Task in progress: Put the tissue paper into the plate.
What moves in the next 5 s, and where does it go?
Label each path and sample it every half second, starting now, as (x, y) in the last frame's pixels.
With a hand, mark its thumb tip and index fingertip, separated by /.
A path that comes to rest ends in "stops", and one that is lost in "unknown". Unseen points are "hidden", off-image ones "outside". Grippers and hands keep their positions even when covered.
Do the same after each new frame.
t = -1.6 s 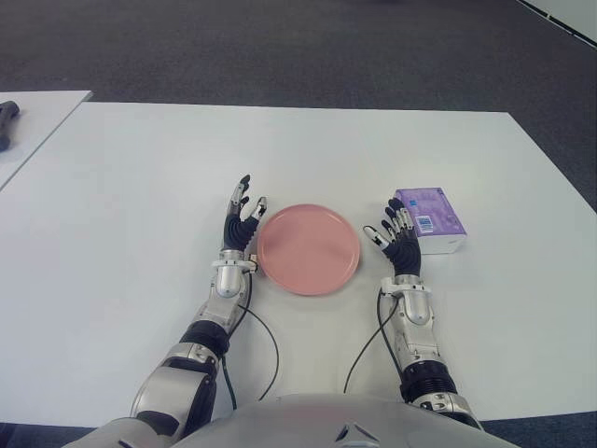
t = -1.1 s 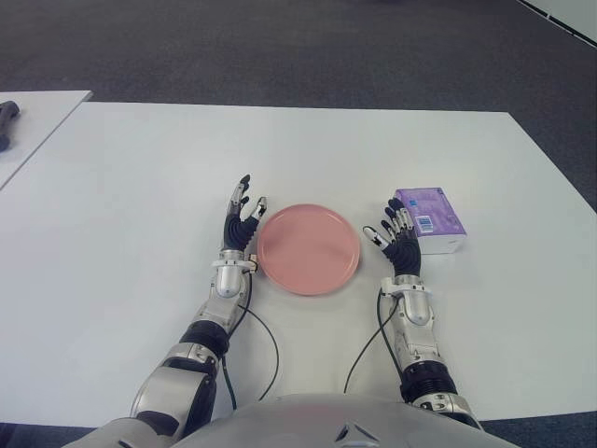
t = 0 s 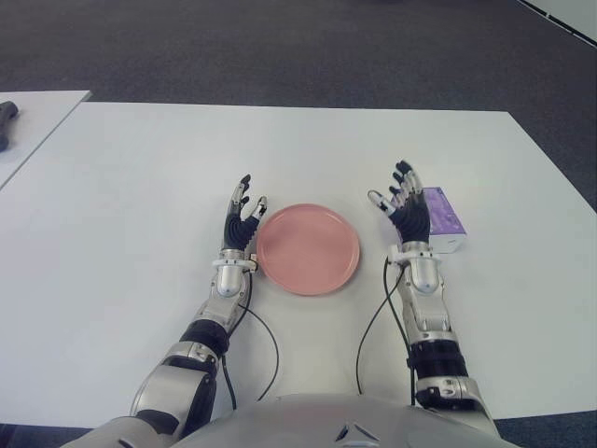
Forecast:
right robot hand: (369, 193)/(402, 161) (387, 161)/(434, 115) (400, 145)/(455, 91) (403, 152)/(461, 99) (407, 160)/(466, 107) (397, 172)/(450, 122) (368, 193)/(401, 148) (361, 198)/(390, 156) (363, 201)/(391, 162) (368, 200)/(398, 165) (378, 194)/(413, 162)

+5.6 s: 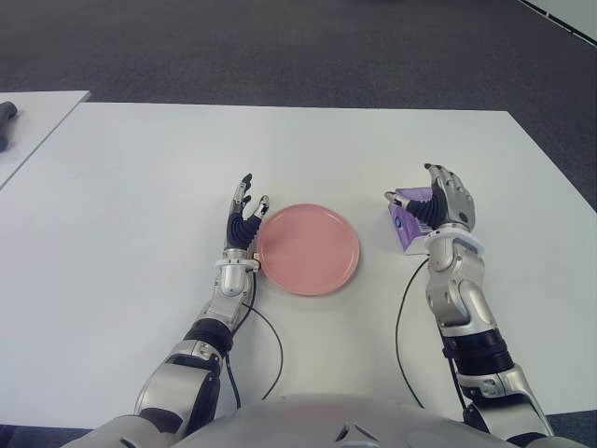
right robot hand: (386, 194)/(425, 165) (382, 202)/(421, 170) (379, 212)/(415, 179) (377, 216)/(413, 182) (377, 216)/(412, 183) (376, 218)/(412, 184) (375, 218)/(411, 185) (374, 219)/(410, 185) (373, 219)/(408, 185) stops

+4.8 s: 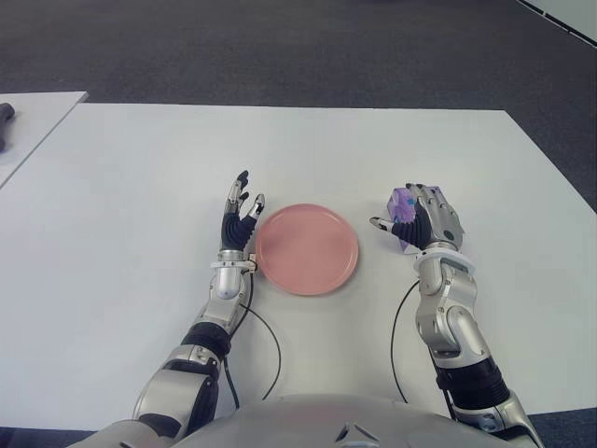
purple tissue pack: (425, 219) (424, 218) (437, 215) (446, 210) (441, 209) (442, 209) (442, 213) (441, 214) (434, 211) (430, 208) (428, 206)
right robot hand: (370, 220)/(407, 185) (368, 222)/(405, 184) (395, 212)/(434, 186) (403, 206)/(444, 182) (399, 207)/(439, 180) (399, 207)/(439, 181) (398, 212)/(439, 185) (396, 216)/(435, 187) (391, 215)/(427, 186) (388, 215)/(421, 184) (386, 216)/(419, 183)

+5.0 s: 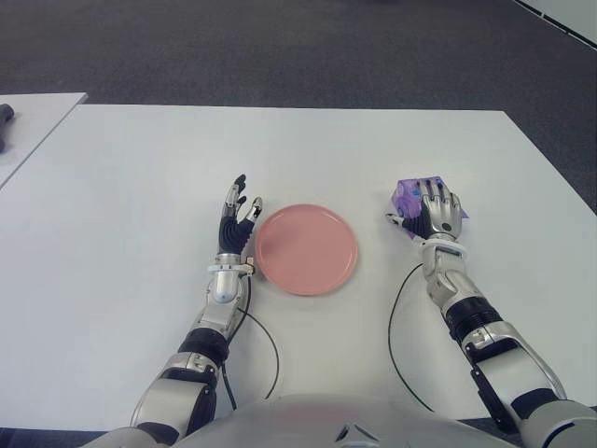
purple tissue pack: (428, 206) (427, 206) (425, 205) (418, 210) (410, 215) (405, 216) (402, 216) (400, 214) (401, 211) stops
right robot hand: (386, 216)/(419, 183) (385, 216)/(418, 182) (383, 214)/(416, 182) (378, 217)/(411, 186) (375, 213)/(405, 190) (372, 209)/(401, 193) (371, 207)/(398, 195) (370, 204)/(398, 193) (373, 197)/(403, 189) (374, 185)/(407, 179) (367, 162)/(403, 150)

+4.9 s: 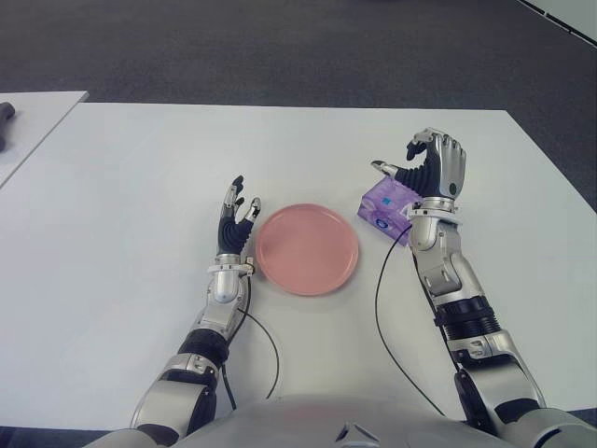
right robot hand: (372, 163)/(409, 156) (344, 157)/(380, 124) (344, 173)/(372, 142) (343, 188)/(364, 159) (363, 180)/(379, 147) (380, 169)/(397, 140) (386, 175)/(402, 147) (385, 186)/(398, 157) (383, 196)/(393, 167) (378, 202)/(388, 171) (374, 204)/(387, 170)

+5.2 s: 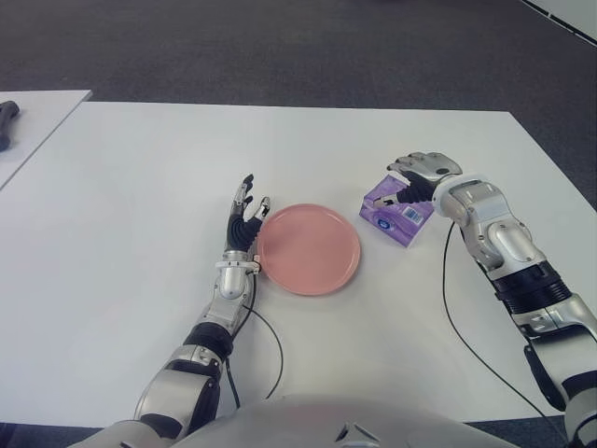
right robot hand: (373, 203)/(388, 168) (372, 208)/(387, 172) (375, 215)/(390, 177) (373, 217)/(388, 178) (373, 218)/(386, 180) (375, 227)/(386, 187) (379, 242)/(381, 195) (380, 232)/(378, 183) (383, 224)/(377, 182) stops

